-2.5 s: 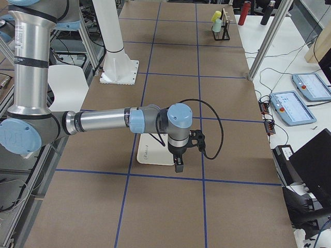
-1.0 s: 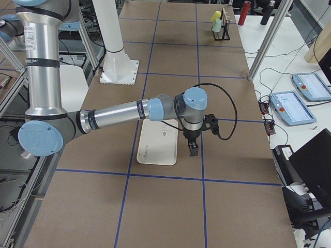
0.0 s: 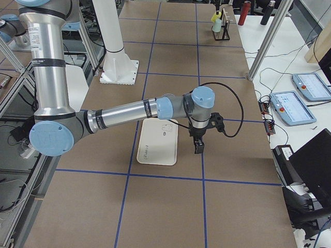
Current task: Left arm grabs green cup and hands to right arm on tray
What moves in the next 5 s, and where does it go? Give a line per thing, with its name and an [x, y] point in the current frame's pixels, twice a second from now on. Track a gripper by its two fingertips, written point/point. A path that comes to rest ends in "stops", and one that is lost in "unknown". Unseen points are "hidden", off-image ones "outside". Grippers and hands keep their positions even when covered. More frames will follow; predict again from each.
pale green cup: [217, 26] [217, 26] [217, 26] [217, 26] [217, 26] [217, 26] [217, 26] [217, 26] [218, 25] [219, 21] [221, 16]
robot's left gripper: [217, 11]/[217, 15] [219, 16]/[219, 22] [218, 18]/[218, 24] [217, 20]/[217, 27] [217, 20]/[217, 27] [217, 20]/[217, 27] [218, 20]/[218, 27] [219, 21]/[218, 27] [219, 21]/[219, 26] [220, 19]/[220, 24] [222, 13]/[222, 17]

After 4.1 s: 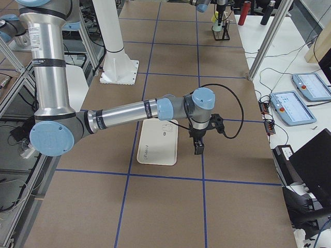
pale green cup: [218, 25] [219, 20] [221, 15] [222, 12] [221, 12] [219, 14] [216, 16] [209, 21] [202, 22] [196, 22] [192, 22]
robot's left gripper: [219, 21]/[219, 26] [220, 18]/[220, 23] [222, 12]/[222, 16] [223, 6]/[224, 9] [222, 8]/[223, 10] [223, 11]/[225, 11] [217, 14]/[221, 13] [208, 21]/[211, 19] [201, 22]/[205, 20] [195, 22]/[199, 19] [192, 23]/[197, 20]
robot's right gripper: [192, 137]/[197, 153] [192, 137]/[197, 153] [191, 137]/[196, 153] [192, 134]/[196, 150] [200, 111]/[204, 128] [214, 89]/[215, 105] [218, 72]/[216, 88] [213, 57]/[209, 72] [207, 45]/[205, 60] [201, 35]/[199, 50] [196, 31]/[194, 46]

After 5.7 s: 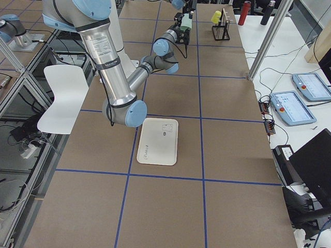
pale green cup: [186, 22] [184, 20] [180, 18] [177, 17] [176, 16] [174, 16] [173, 15] [172, 15] stops
robot's left gripper: [185, 23]/[190, 20] [183, 20]/[188, 16] [180, 19]/[185, 15] [175, 18]/[180, 13] [174, 17]/[178, 12] [173, 17]/[178, 12] [172, 16]/[177, 12] [170, 16]/[175, 11] stops
robot's right gripper: [183, 16]/[182, 30] [178, 16]/[178, 30] [176, 14]/[176, 27] [174, 13]/[174, 26] [173, 13]/[173, 25] [172, 12]/[172, 24] [173, 13]/[173, 23] [173, 13]/[173, 21] [173, 12]/[172, 18] [172, 12]/[171, 17] [171, 13]/[171, 15]

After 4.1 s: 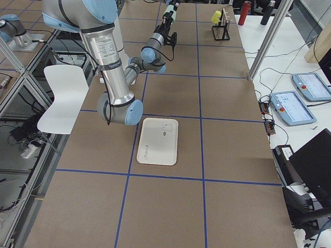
robot's left gripper: [170, 16]/[174, 12] [170, 16]/[174, 12] [170, 17]/[174, 12] [170, 17]/[174, 12] [169, 16]/[175, 10] [169, 16]/[175, 10] [169, 17]/[176, 10] [171, 18]/[177, 11] [183, 15]/[186, 7] [196, 6]/[197, 1] outside
robot's right gripper: [172, 12]/[172, 18] [172, 12]/[171, 17] [171, 13]/[171, 15] [171, 14]/[171, 15] [170, 14]/[170, 15] [170, 15]/[170, 15] [173, 20]/[173, 20] [187, 36]/[186, 37] [197, 56]/[197, 56] [203, 77]/[203, 78] [205, 102]/[205, 102]

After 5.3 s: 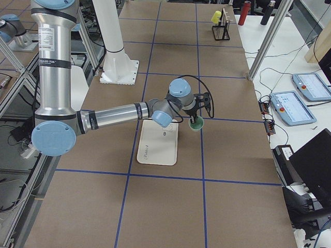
pale green cup: [196, 123] [186, 128] [175, 132] [167, 135] [166, 137] stops
robot's left gripper: outside/[197, 0] [189, 1]/[187, 5] [185, 2]/[183, 6] [185, 3]/[182, 7] [185, 3]/[183, 7] [185, 3]/[183, 7] [186, 3]/[183, 7] [186, 3]/[183, 7] [185, 3]/[182, 7] outside/[181, 2] outside
robot's right gripper: [196, 117]/[196, 118] [177, 125]/[177, 126] [170, 124]/[170, 124] [167, 130]/[167, 130] [165, 132]/[165, 132] [164, 132]/[165, 133] [165, 126]/[167, 135] [174, 121]/[178, 133] [180, 135]/[187, 149] [176, 152]/[182, 169] [173, 158]/[176, 176]

